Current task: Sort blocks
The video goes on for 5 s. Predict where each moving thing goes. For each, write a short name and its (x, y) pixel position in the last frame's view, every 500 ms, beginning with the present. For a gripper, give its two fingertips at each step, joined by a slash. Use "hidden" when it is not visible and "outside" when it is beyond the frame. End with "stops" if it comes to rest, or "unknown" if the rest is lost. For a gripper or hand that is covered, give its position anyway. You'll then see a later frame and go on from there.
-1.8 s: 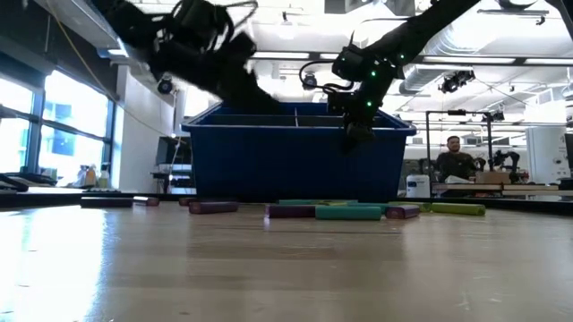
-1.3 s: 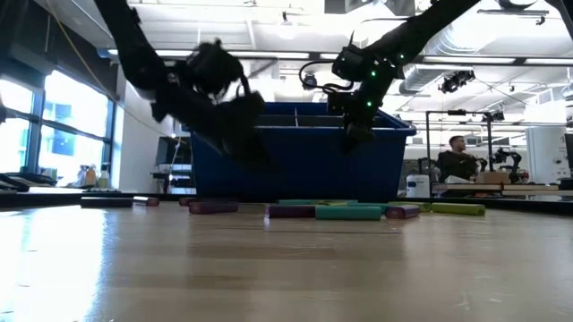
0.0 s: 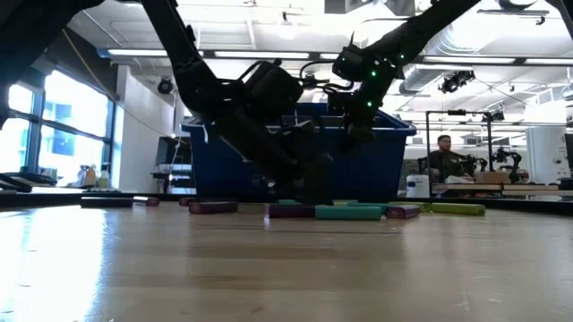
yellow-green block: (337, 204) (337, 204) (334, 204) (333, 175) (332, 145) (286, 92) (256, 114) hidden hidden hidden hidden
robot's left gripper: (315, 201)/(331, 203) (314, 206)/(329, 204) (317, 207)/(335, 208) (317, 223)/(321, 223) (323, 158)/(326, 158) (277, 82)/(280, 82) (249, 119)/(252, 119) (238, 121)/(249, 124) (257, 91)/(258, 90) (264, 103)/(265, 105) (260, 127)/(261, 131)

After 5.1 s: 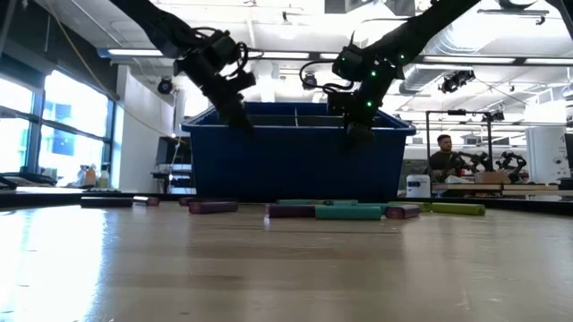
yellow-green block: (410, 207) (410, 207) (410, 207) (410, 207) (410, 207) (407, 206) (396, 206) (395, 206) (392, 206) stops
robot's left gripper: (254, 132)/(256, 136) (227, 145)/(228, 150) (226, 148)/(226, 150) (223, 152)/(223, 154) stops
robot's right gripper: (338, 163)/(338, 161) (338, 163)/(338, 160) (337, 152)/(337, 148) (359, 117)/(362, 116) (394, 189)/(408, 186) (384, 217)/(403, 214) (379, 189)/(398, 186) (392, 213)/(412, 214) (390, 216)/(409, 214) (392, 220)/(411, 219) (392, 221)/(411, 221)

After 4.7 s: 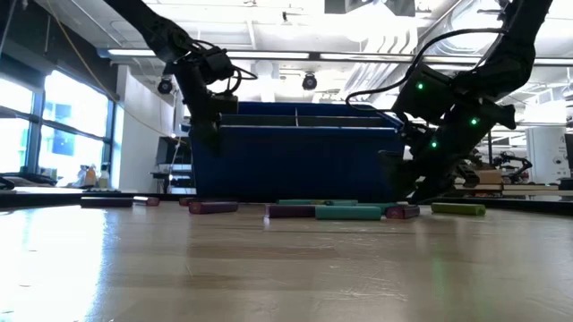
yellow-green block: (390, 206) (388, 206) (386, 206) (390, 206) (392, 206) (390, 206) (385, 206) (384, 206) (384, 206) (384, 206) (369, 195)
robot's right gripper: (393, 220)/(411, 220) (386, 220)/(403, 219) (386, 217)/(403, 216) (394, 224)/(413, 224) (403, 222)/(415, 220) (409, 221)/(409, 221) (411, 208)/(412, 208) (381, 199)/(399, 203) (375, 207)/(399, 207) (376, 230)/(400, 230) (376, 225)/(385, 224)

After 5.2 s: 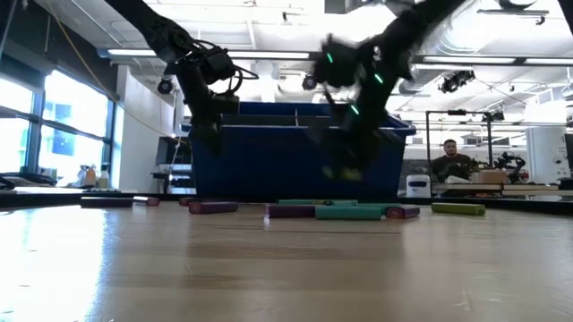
yellow-green block: (342, 174) (286, 87) hidden hidden hidden hidden hidden hidden hidden hidden hidden
yellow-green block: (458, 208) (458, 208) (458, 208) (458, 208) (458, 208) (457, 209) (453, 209) (409, 182) (336, 137) (278, 101) hidden
robot's right gripper: (335, 191)/(342, 191) (280, 100)/(285, 102) (265, 126)/(274, 130) (302, 94)/(307, 92) (364, 121)/(375, 117) (409, 207)/(428, 206) (423, 235)/(443, 232) (410, 226)/(417, 225) (310, 120)/(316, 121) (262, 112)/(267, 113) (260, 93)/(273, 95)

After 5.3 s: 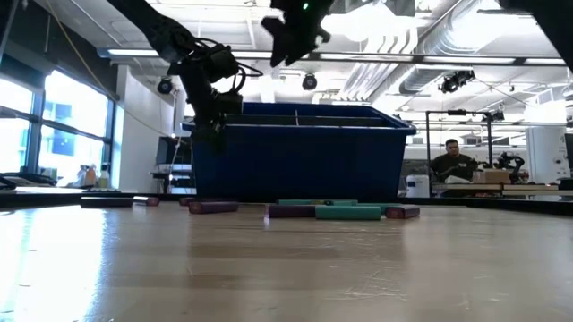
teal block: (372, 207) (372, 207) (372, 207) (372, 207) (372, 207) (372, 207) (379, 207) (396, 207) (412, 207) (421, 207) (421, 207)
robot's right gripper: (272, 78)/(285, 77) (292, 130)/(310, 128) (312, 180)/(338, 180) (304, 176)/(329, 177) (284, 163)/(309, 165) (275, 196)/(298, 201) (291, 186)/(309, 186) (319, 212)/(338, 212) (361, 189)/(382, 188) (364, 202)/(364, 196) (388, 223)/(377, 219)

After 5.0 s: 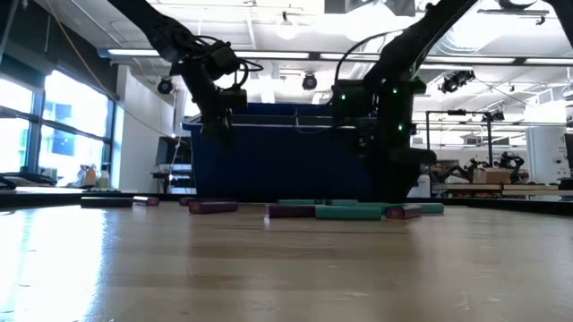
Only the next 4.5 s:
yellow-green block: hidden hidden (338, 179) (270, 101) hidden hidden hidden hidden hidden hidden
robot's right gripper: (388, 223)/(377, 219) (383, 228)/(379, 226) (342, 199)/(343, 198) (266, 120)/(270, 120) (264, 116)/(269, 118) (266, 122)/(274, 125) (283, 75)/(293, 75) (339, 87)/(351, 86) (372, 134)/(387, 137) (409, 157)/(429, 161)

